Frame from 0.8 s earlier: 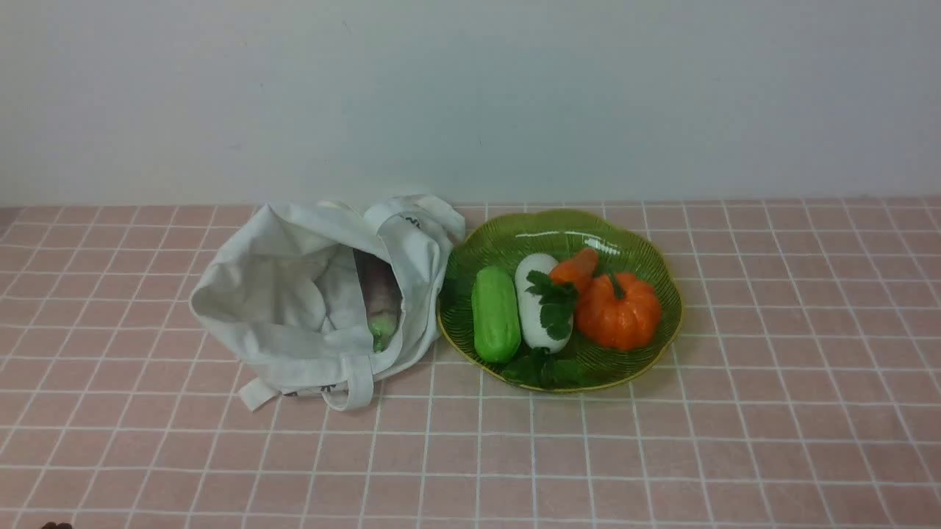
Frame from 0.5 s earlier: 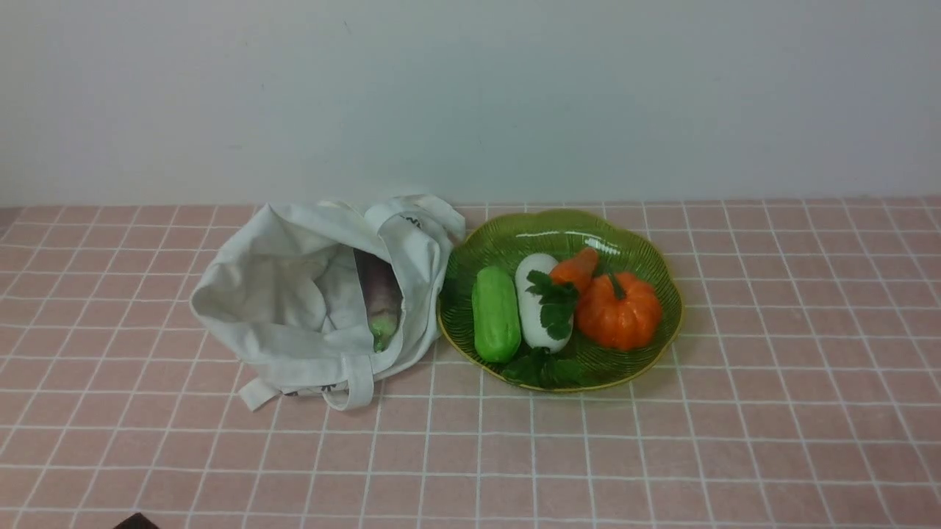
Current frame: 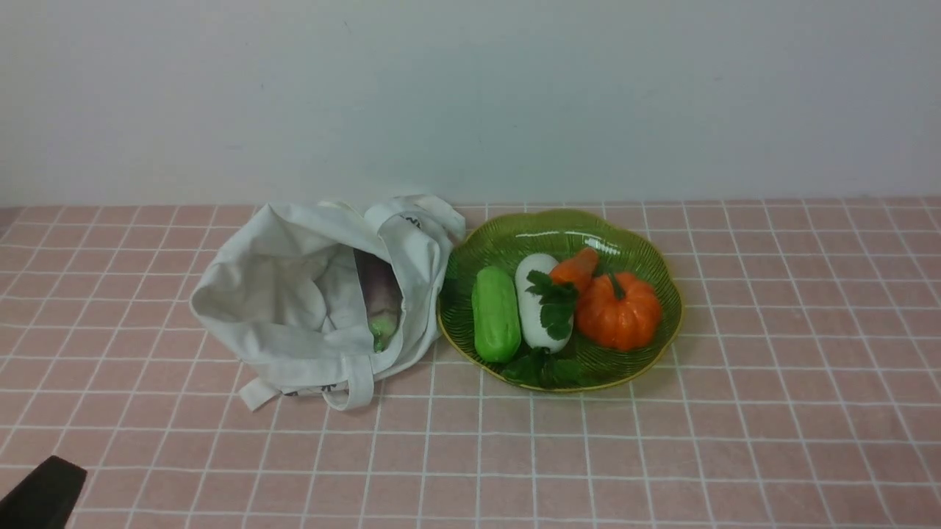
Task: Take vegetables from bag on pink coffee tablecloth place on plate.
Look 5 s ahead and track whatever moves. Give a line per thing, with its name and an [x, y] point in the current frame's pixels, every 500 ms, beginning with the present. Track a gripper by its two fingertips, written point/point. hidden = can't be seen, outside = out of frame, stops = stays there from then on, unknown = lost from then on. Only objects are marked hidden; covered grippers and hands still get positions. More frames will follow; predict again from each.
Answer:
purple eggplant: [378, 292] [378, 292] [378, 292] [378, 292] [378, 292] [378, 292] [375, 292] [372, 295] [423, 308] [477, 305] [484, 274]
robot's left gripper: [64, 472]/[64, 472] [25, 349]/[25, 349] [266, 405]/[266, 405] [320, 328]/[322, 328] [368, 311]/[399, 309] [336, 300]/[375, 298] [357, 313]/[393, 307] [318, 316]/[346, 314] [285, 327]/[323, 325] [438, 352]/[468, 360] [458, 246]/[478, 262]

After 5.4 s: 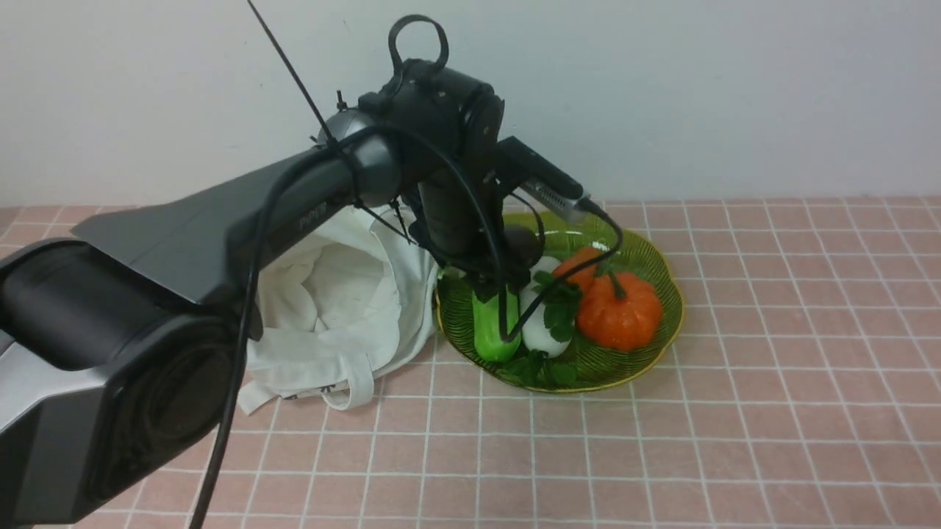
robot's left gripper: [454, 268]/[486, 295] [469, 109]/[487, 119] [323, 141]/[323, 141] [254, 466]/[254, 466] outside outside outside stops

